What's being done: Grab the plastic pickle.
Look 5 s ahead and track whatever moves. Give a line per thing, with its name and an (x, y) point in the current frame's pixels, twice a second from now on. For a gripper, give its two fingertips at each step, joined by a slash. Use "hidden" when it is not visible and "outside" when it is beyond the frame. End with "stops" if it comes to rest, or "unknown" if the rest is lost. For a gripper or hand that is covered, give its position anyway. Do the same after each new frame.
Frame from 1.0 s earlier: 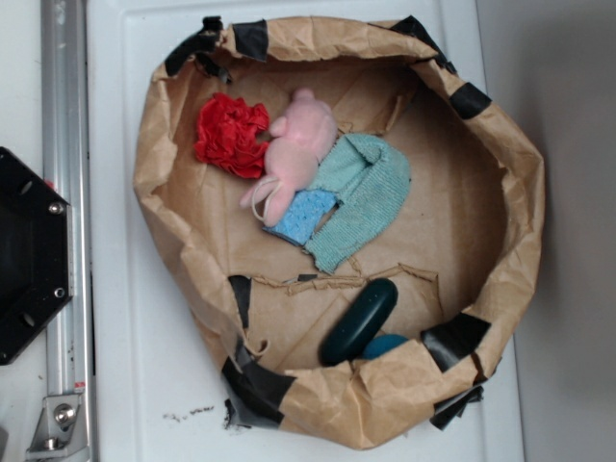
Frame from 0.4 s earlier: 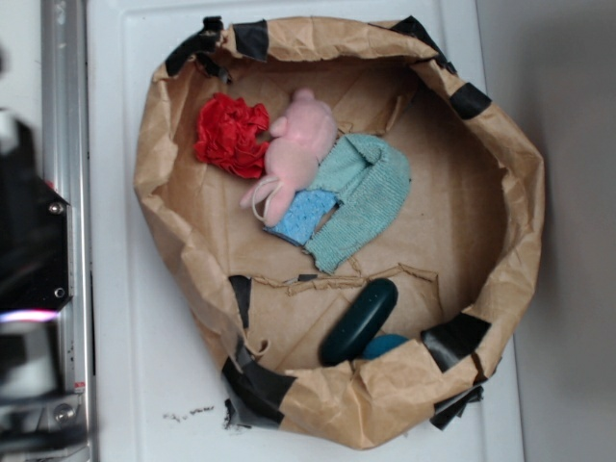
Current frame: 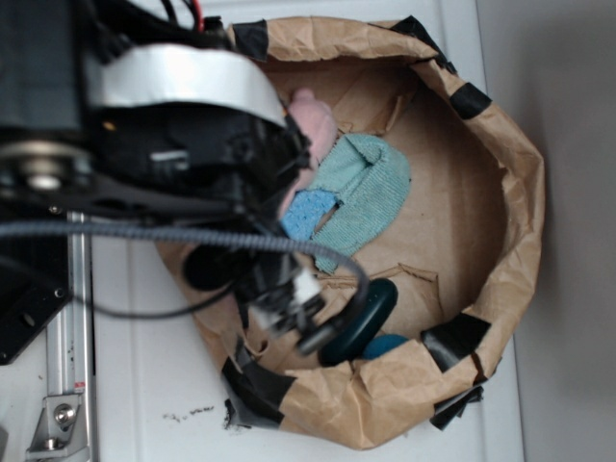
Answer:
dark green plastic pickle: (359, 321) hidden hidden hidden hidden hidden (358, 321) (356, 319) (350, 316) (337, 305) (322, 279)
blue ball: (387, 361) hidden hidden hidden hidden hidden (388, 360) (392, 359) (387, 360) (363, 362) (335, 342)
robot's right gripper: (225, 160)/(292, 252) (303, 243)/(375, 299) (356, 288)/(421, 347) (334, 285)/(393, 355) (312, 275)/(364, 350) (312, 268)/(360, 350) (301, 230)/(369, 286) (332, 264)/(408, 308) (358, 292)/(429, 338) (351, 293)/(393, 330) (352, 222)/(386, 278)

